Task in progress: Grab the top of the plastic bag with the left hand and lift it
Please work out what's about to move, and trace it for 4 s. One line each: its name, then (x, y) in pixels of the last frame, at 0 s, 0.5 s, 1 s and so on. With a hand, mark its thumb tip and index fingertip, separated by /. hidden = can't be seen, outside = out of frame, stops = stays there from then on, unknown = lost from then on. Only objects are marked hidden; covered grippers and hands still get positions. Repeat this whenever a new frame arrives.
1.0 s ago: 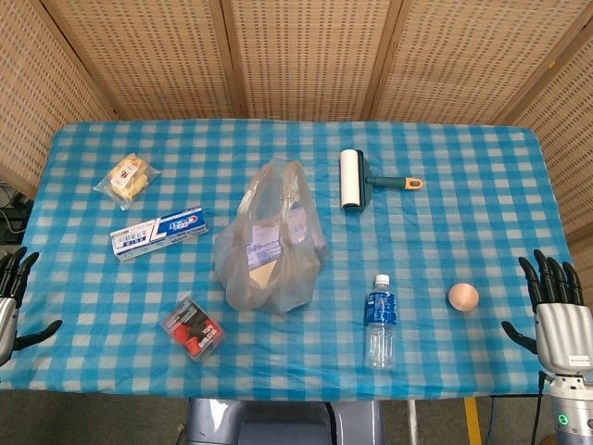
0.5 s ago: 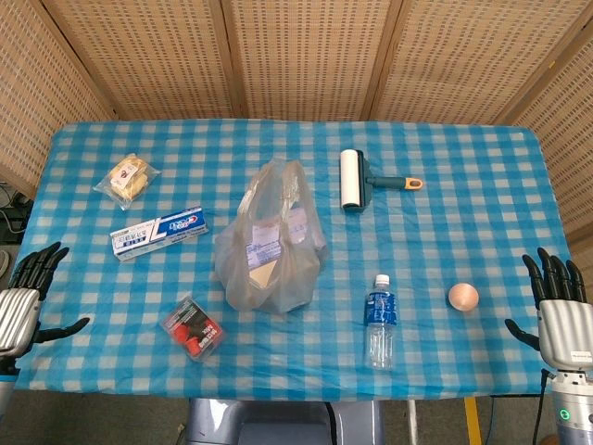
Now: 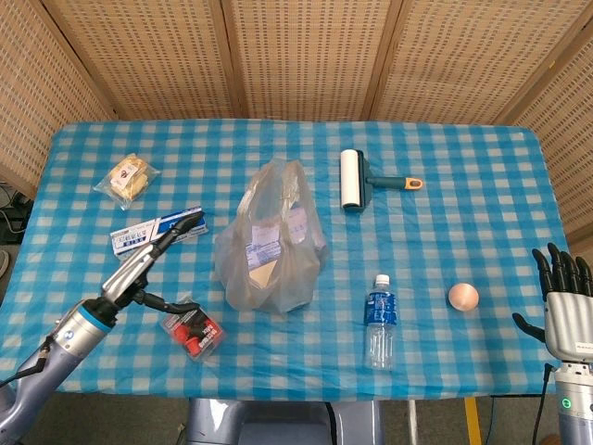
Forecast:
translucent plastic bag with contents: (271, 244) (272, 243) (276, 244) (281, 243) (286, 240) (289, 239) (289, 241) (284, 246) (274, 237)
left robot hand: (197, 306)/(202, 214) (248, 296)/(263, 202) (287, 279)/(296, 193) (319, 262)/(321, 183) (338, 243)/(338, 174) (355, 229)/(364, 174) (368, 224)/(363, 195) (341, 203)/(325, 198) (300, 165)/(286, 171)
right robot hand: (514, 315)/(535, 250) (523, 313)/(545, 248) (525, 312)/(549, 248) (525, 311)/(550, 248) (524, 311)/(549, 248) (524, 311)/(548, 247) (524, 311)/(549, 247) (522, 312)/(546, 247) (516, 314)/(538, 249)

